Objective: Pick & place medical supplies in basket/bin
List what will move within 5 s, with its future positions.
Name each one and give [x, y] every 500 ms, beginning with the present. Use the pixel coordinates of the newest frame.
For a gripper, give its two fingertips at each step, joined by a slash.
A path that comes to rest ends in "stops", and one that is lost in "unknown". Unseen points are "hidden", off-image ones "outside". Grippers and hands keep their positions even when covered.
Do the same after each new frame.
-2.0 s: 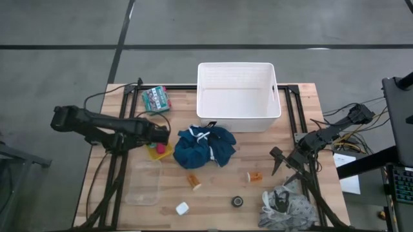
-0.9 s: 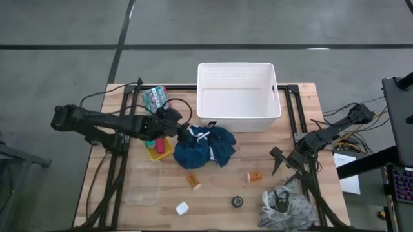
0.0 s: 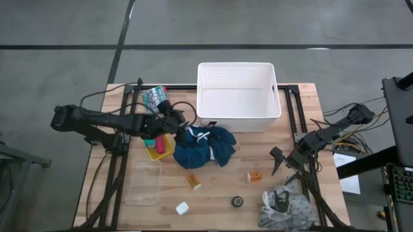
robot's left gripper: [184, 112]/[189, 121] [185, 118]/[190, 127] [182, 129]/[187, 137] stops
robot's right gripper: [284, 186]/[272, 176] [284, 186]/[272, 176] [284, 186]/[272, 176] [284, 186]/[272, 176] [284, 186]/[272, 176] [284, 186]/[273, 176] [287, 169]/[279, 155] [287, 168]/[279, 154] [264, 182]/[255, 167] [243, 195]/[235, 183] [239, 196]/[232, 184]

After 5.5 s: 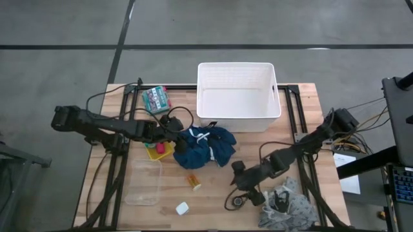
black tape roll: [237, 202] [237, 202] [237, 202] [237, 202] [237, 201] [234, 195] [226, 178] [222, 170] [214, 160] [196, 154] [180, 147]
robot's left gripper: [184, 129]/[189, 136] [184, 129]/[189, 136] [184, 129]/[189, 136] [184, 129]/[189, 136] [184, 129]/[189, 136] [184, 129]/[189, 136] [184, 129]/[189, 136] [183, 126]/[188, 135] [186, 123]/[191, 132] [174, 112]/[178, 122] [167, 113]/[171, 122]
robot's right gripper: [238, 199]/[231, 187] [243, 202]/[235, 191] [244, 206]/[236, 196] [240, 208]/[232, 198] [238, 207]/[233, 200] [231, 198]/[227, 189] [222, 184]/[220, 174] [217, 176]/[216, 165] [212, 166]/[211, 155] [195, 158]/[196, 148] [169, 146]/[171, 136]

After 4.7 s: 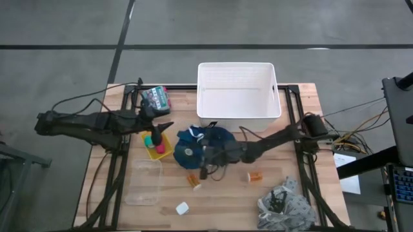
black tape roll: [188, 152] [175, 143] [167, 139] [166, 141] [167, 145] stops
robot's right gripper: [182, 155]/[183, 145] [164, 146]/[166, 137] [160, 142]/[163, 134] [163, 145]/[165, 137] [164, 147]/[166, 140] [164, 147]/[166, 139] [164, 148]/[165, 140] [164, 149]/[166, 141] [164, 151]/[166, 139] [163, 152]/[166, 139] [160, 154]/[162, 140]

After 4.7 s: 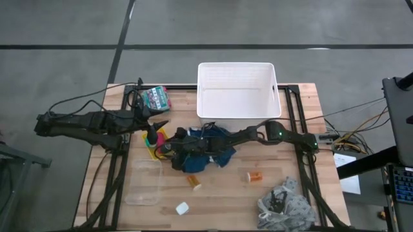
robot's left gripper: [164, 111]/[168, 121] [164, 111]/[168, 121] [164, 112]/[168, 121] [164, 112]/[168, 121] [164, 113]/[168, 122] [163, 113]/[168, 122] [163, 113]/[168, 122] [163, 113]/[168, 122] [163, 113]/[168, 122] [168, 124]/[170, 135] [178, 151]/[176, 163]
robot's right gripper: [162, 154]/[165, 141] [159, 158]/[160, 143] [173, 163]/[173, 147] [205, 165]/[204, 149] [227, 168]/[225, 153] [229, 168]/[227, 153] stops

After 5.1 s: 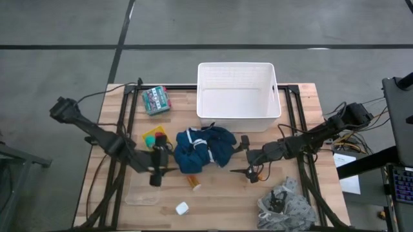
robot's left gripper: [180, 156]/[178, 168] [188, 166]/[186, 178] [194, 175]/[190, 186] [196, 177]/[193, 188] [195, 179]/[191, 189] [198, 178]/[193, 189] [200, 177]/[192, 192] [199, 178]/[192, 192] [198, 178]/[191, 192] [195, 180]/[189, 194] [196, 180]/[191, 195]

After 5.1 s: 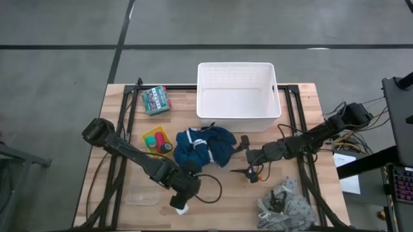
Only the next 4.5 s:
orange pill bottle: hidden hidden hidden hidden hidden hidden hidden hidden [197, 184] [185, 176]
robot's left gripper: [196, 180]/[191, 195] [197, 180]/[192, 194] [197, 173]/[193, 187] [197, 174]/[193, 187] [196, 177]/[194, 185] [197, 177]/[195, 184] [197, 179]/[194, 186] [198, 180]/[195, 187] [198, 180]/[196, 188] [183, 174]/[183, 182]

